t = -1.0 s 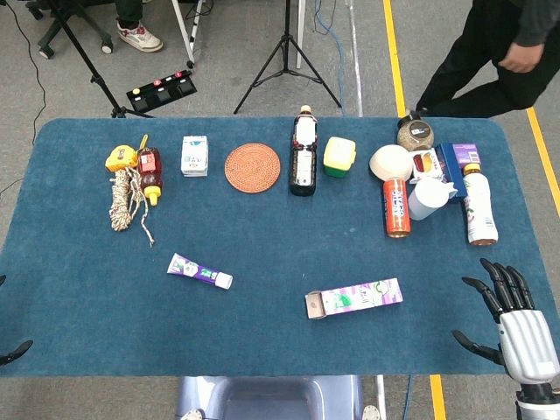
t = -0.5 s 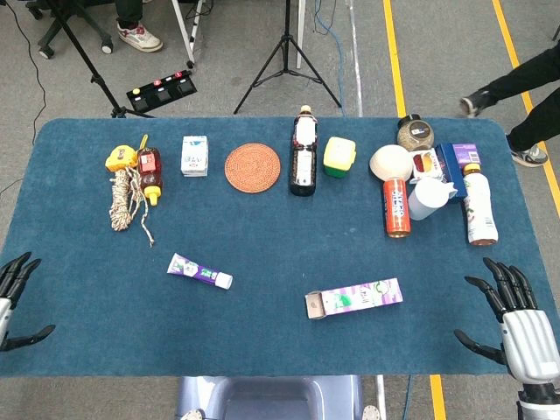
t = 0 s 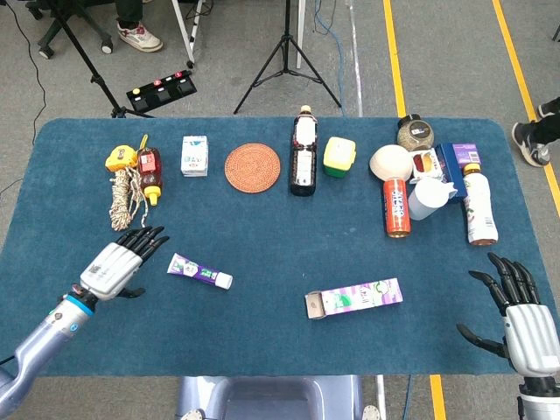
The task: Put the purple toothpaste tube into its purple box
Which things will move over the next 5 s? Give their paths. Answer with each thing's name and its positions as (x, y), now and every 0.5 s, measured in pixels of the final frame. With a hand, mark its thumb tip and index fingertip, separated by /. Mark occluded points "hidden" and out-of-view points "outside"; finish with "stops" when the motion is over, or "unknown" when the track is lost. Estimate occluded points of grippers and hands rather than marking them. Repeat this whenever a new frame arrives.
purple toothpaste tube: (200, 271) (200, 271) (200, 271) (201, 269) (192, 262) (163, 242) (132, 230) (123, 229) (132, 236) (155, 246) (194, 257)
purple toothpaste box: (355, 297) (355, 297) (355, 297) (355, 297) (355, 297) (355, 297) (355, 297) (355, 297) (349, 293) (327, 286) (302, 281)
left robot hand: (144, 291)/(169, 237) (167, 288)/(196, 238) (178, 284)/(205, 242) (183, 278)/(205, 245) (175, 271)/(190, 243) (146, 252)/(156, 224) (117, 240)/(122, 213) (110, 240)/(114, 214) (118, 246)/(122, 219) (139, 254)/(147, 227) (175, 265)/(185, 237)
right robot hand: (457, 325)/(469, 272) (458, 325)/(470, 271) (460, 324)/(472, 270) (461, 322)/(474, 269) (450, 325)/(456, 273) (409, 333)/(391, 283) (373, 330)/(352, 284) (369, 316)/(350, 273) (363, 311)/(349, 276) (343, 303)/(332, 269) (319, 300)/(309, 264)

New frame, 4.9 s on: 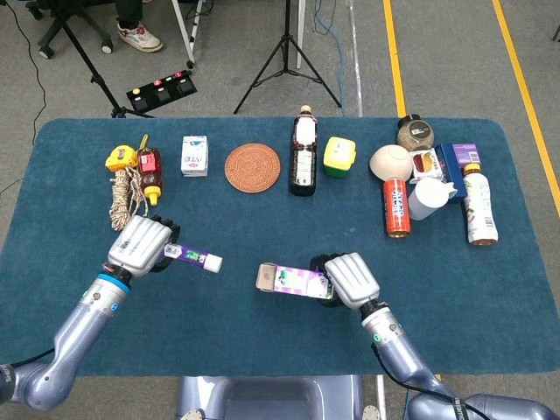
purple toothpaste tube: (186, 255) (223, 265) (229, 265) (231, 264) (238, 268) (252, 273) (253, 263) hidden hidden hidden hidden
purple toothpaste box: (304, 283) (296, 276) (292, 282) (290, 283) (288, 283) (285, 282) (288, 275) (308, 255) (312, 252) (329, 265) (335, 260)
left robot hand: (168, 262)/(178, 235) (205, 274)/(214, 243) (211, 272)/(222, 243) (215, 271)/(225, 242) (222, 275)/(232, 246) (236, 281)/(246, 252) (228, 262)/(243, 212) (153, 216)/(145, 152) (120, 209)/(106, 142) (116, 218)/(104, 154) (115, 219)/(103, 156)
right robot hand: (321, 301)/(311, 265) (310, 297)/(303, 261) (307, 300)/(299, 264) (306, 302)/(298, 267) (303, 303)/(295, 267) (301, 302)/(293, 266) (300, 295)/(297, 260) (312, 276)/(314, 240) (318, 271)/(318, 238) (350, 281)/(333, 249) (352, 278)/(330, 234)

